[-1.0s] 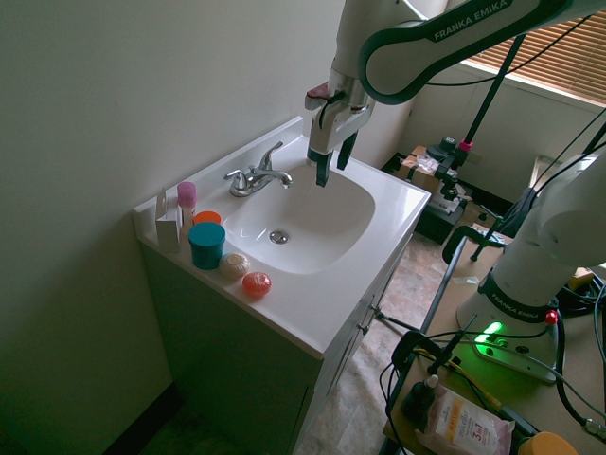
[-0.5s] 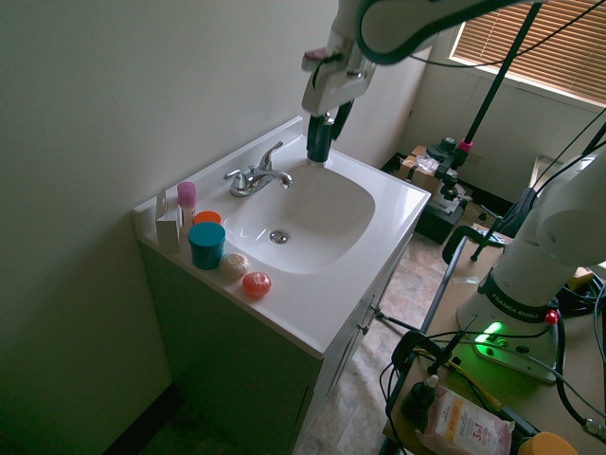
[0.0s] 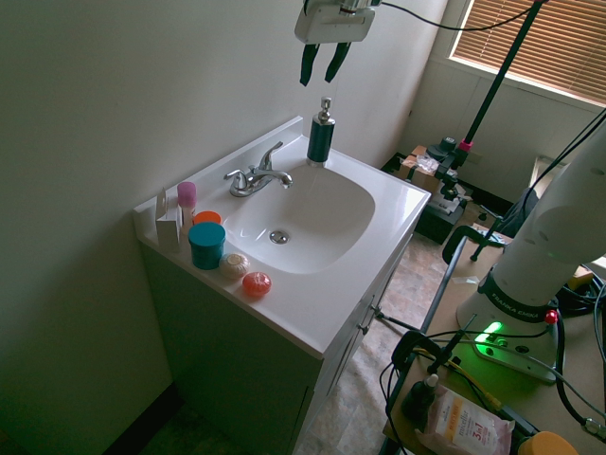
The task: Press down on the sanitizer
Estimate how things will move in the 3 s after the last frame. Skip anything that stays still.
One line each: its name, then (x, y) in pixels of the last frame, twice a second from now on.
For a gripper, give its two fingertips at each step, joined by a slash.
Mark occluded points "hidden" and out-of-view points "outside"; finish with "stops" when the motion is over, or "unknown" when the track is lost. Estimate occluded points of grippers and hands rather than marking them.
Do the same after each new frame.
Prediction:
robot gripper: (304, 85)/(328, 82) (311, 83)/(323, 82) (323, 92)/(329, 92) (325, 100)/(329, 101) (324, 101)/(328, 102) (319, 86)/(323, 88) (315, 95)/(320, 95)

